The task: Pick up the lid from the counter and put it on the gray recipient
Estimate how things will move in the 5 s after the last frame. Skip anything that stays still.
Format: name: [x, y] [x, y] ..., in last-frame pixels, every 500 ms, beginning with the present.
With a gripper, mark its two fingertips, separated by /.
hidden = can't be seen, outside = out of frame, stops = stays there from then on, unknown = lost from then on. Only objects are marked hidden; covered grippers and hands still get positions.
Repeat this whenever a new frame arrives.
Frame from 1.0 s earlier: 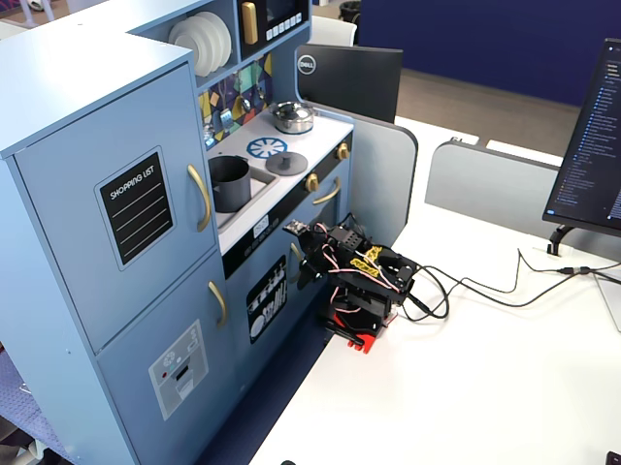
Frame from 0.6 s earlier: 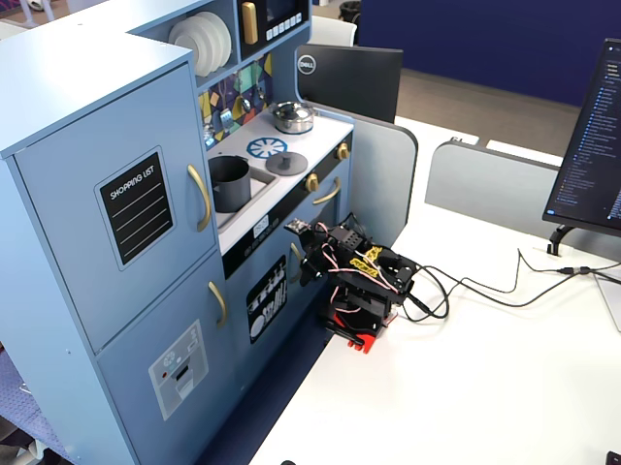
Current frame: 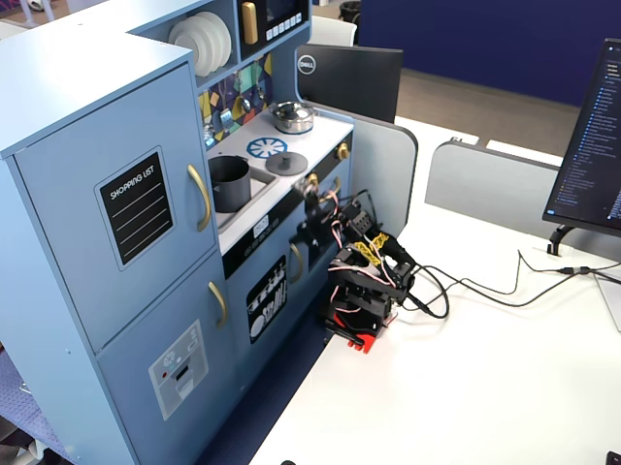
gray round lid: [286, 163] [286, 163] [286, 163] [286, 164] [286, 165] [288, 162] [278, 144] [245, 148] [229, 159] [230, 165] [229, 168]
black robot gripper: [289, 241]/[298, 230] [290, 174]/[301, 170] [281, 164]/[305, 158] [276, 162]/[297, 155] [273, 161]/[292, 155] [281, 159]/[288, 156] [272, 140]/[278, 138] [239, 145]/[245, 140] [223, 155]/[229, 151] [219, 163]/[226, 158] [214, 170]/[223, 160]

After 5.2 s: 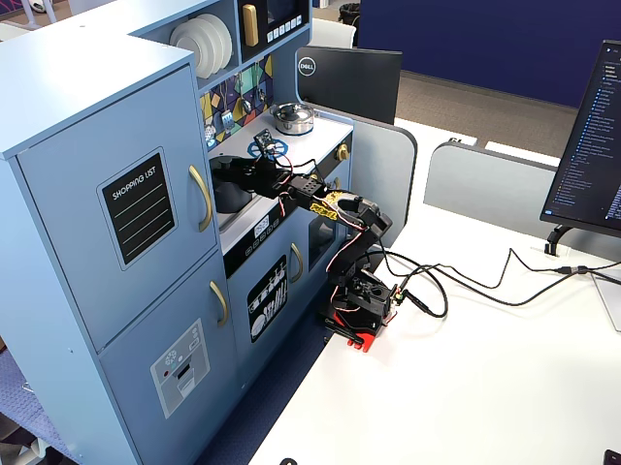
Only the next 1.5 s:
black robot gripper: [212, 173]/[222, 159] [265, 197]/[275, 188] [285, 267]/[289, 263] [298, 286]/[301, 284]

